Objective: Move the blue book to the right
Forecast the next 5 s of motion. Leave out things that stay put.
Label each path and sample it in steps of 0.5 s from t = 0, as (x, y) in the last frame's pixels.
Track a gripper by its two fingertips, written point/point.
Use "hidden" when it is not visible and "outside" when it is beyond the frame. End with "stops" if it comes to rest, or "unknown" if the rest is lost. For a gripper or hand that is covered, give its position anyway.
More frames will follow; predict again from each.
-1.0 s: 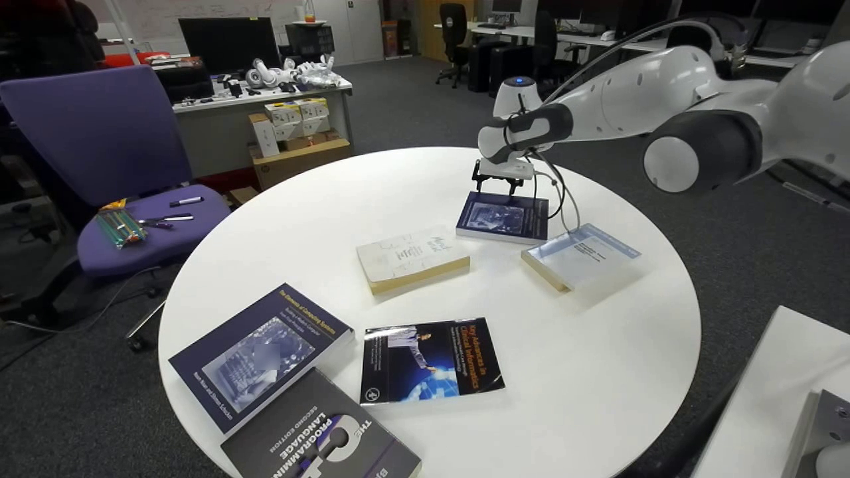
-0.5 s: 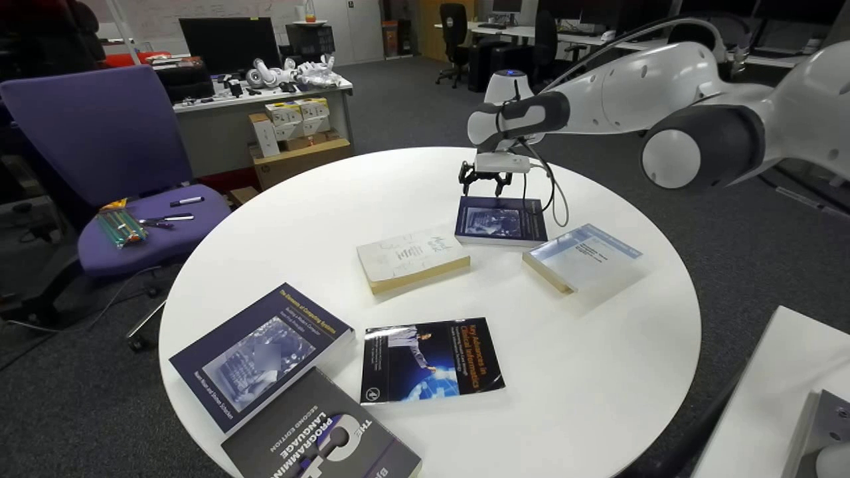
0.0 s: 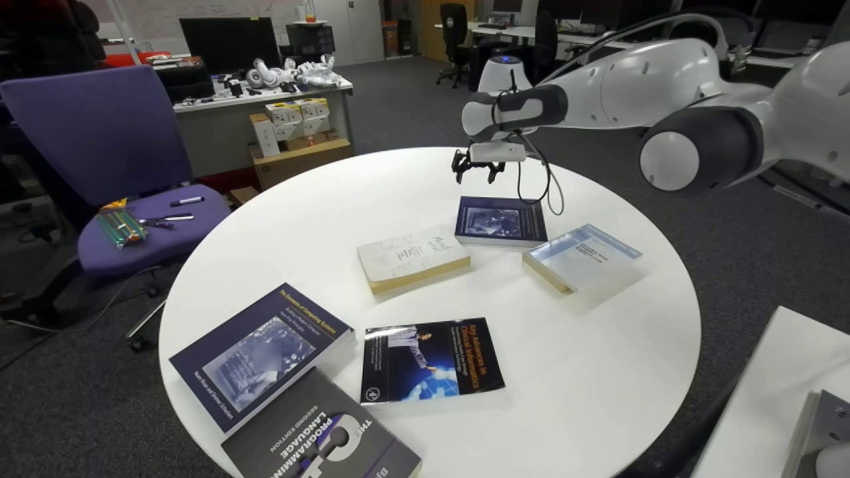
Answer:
dark blue book: (501, 222) (501, 222) (501, 222) (502, 224) (502, 228) (503, 231) (503, 232) (504, 235) (509, 237) (515, 240) (518, 240)
light blue book: (583, 260) (583, 260) (583, 260) (583, 260) (585, 261) (587, 263) (587, 263) (587, 263) (591, 264) (598, 268) (600, 270)
gripper: (489, 182)/(460, 183) (502, 179)/(473, 180) (507, 197)/(479, 199) (487, 201)/(460, 200) (475, 209)/(449, 208) (477, 210)/(453, 210) (473, 212)/(452, 214) (471, 214)/(453, 217) (473, 219)/(459, 223) (481, 222)/(468, 225) (482, 213)/(464, 218)

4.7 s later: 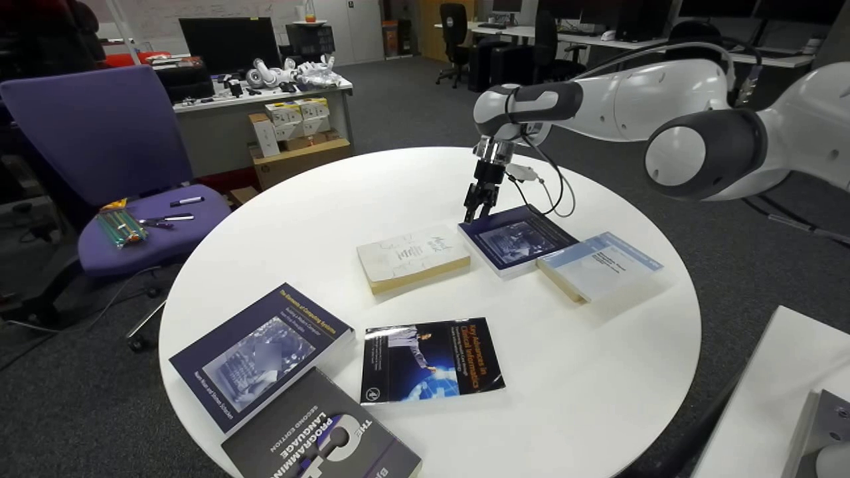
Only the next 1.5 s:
gripper: (482, 223)/(469, 226) (476, 199)/(456, 205) (466, 156)/(441, 168) (454, 149)/(430, 165)

